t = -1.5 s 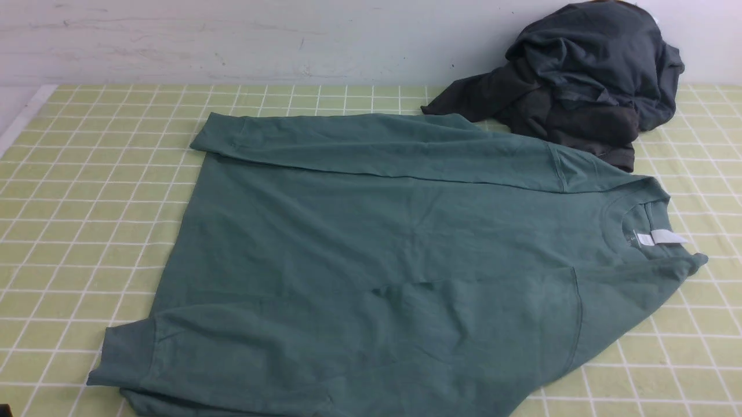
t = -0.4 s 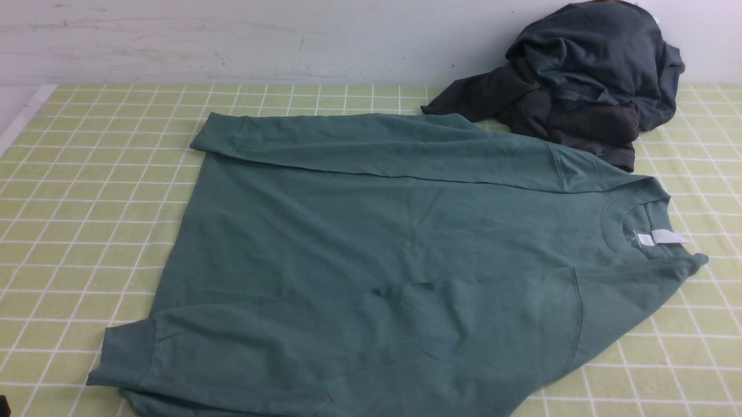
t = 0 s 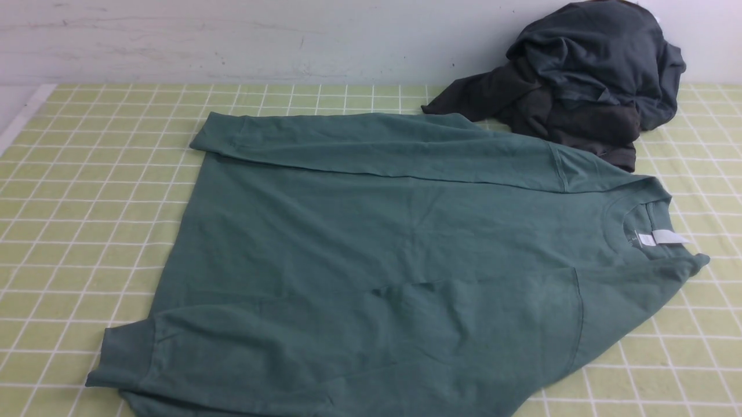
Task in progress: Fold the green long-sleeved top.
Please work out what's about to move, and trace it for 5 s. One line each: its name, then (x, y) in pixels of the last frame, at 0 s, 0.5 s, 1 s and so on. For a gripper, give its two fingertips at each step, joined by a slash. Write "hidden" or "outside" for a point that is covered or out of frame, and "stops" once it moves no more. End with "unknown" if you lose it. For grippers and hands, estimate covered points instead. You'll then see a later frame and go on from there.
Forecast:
green long-sleeved top: (383, 266) (383, 266) (383, 266) (383, 266) (374, 252) (377, 256) (380, 263) stops
robot's left gripper: outside outside (106, 339)/(124, 337) (115, 335)/(134, 332) (186, 108)/(190, 109) (204, 148)/(208, 149) (187, 133)/(218, 132) (219, 131)/(221, 131) (186, 109)/(187, 110) (158, 251)/(184, 261) (152, 394)/outside
robot's right gripper: outside outside (660, 343)/(660, 343) (614, 333)/(614, 333) (618, 326)/(618, 326) (620, 326)/(620, 326) (617, 322)/(617, 322) (619, 320)/(619, 320) (623, 330)/(623, 330) (627, 345)/(627, 345) (602, 365)/(602, 365)

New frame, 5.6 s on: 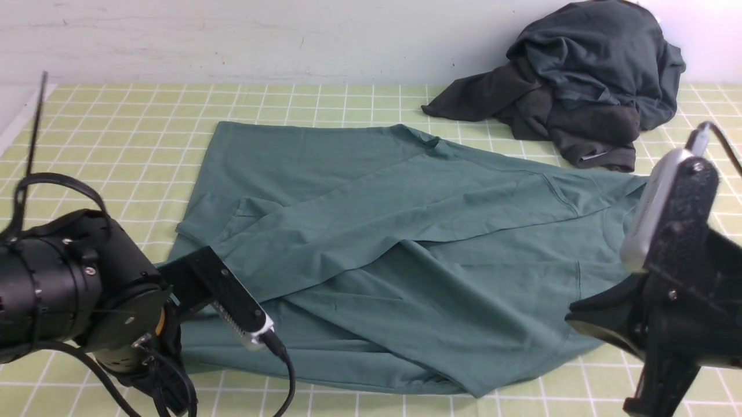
green long-sleeved top: (387, 261) (388, 263) (388, 263) (398, 214) (406, 183) (408, 180) (408, 181) (436, 178) (483, 175) (428, 185) (423, 190)
robot's left gripper: (151, 364)/(152, 365) (153, 385)/(154, 385) (156, 386)/(156, 386) (184, 175)/(184, 175) (237, 99)/(239, 100) (174, 75)/(209, 83) (166, 73)/(166, 73) (25, 185)/(25, 185) (22, 374)/(22, 374) (58, 351)/(58, 351) (59, 355)/(59, 355)
robot's right gripper: (575, 319)/(577, 315) (619, 364)/(617, 335) (593, 343)/(592, 336) (586, 207)/(587, 206) (543, 144)/(544, 143) (624, 158)/(656, 149) (649, 215)/(684, 219) (656, 207)/(659, 207) outside (374, 108)/(377, 108) (338, 131)/(364, 126)

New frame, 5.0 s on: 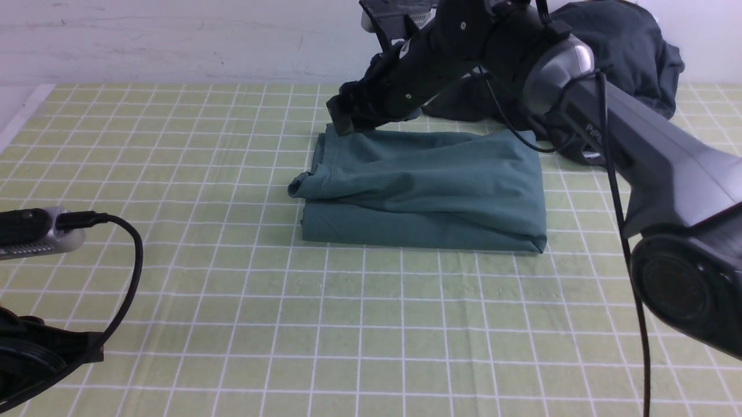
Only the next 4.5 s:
robot's left gripper: (59, 355)/(59, 355) (56, 341)/(56, 341) outside outside outside outside outside (22, 411)/(22, 411) outside outside
robot's right gripper: (338, 131)/(364, 126) (313, 195)/(313, 195) outside (697, 166)/(697, 166) (694, 375)/(694, 375) outside outside stops

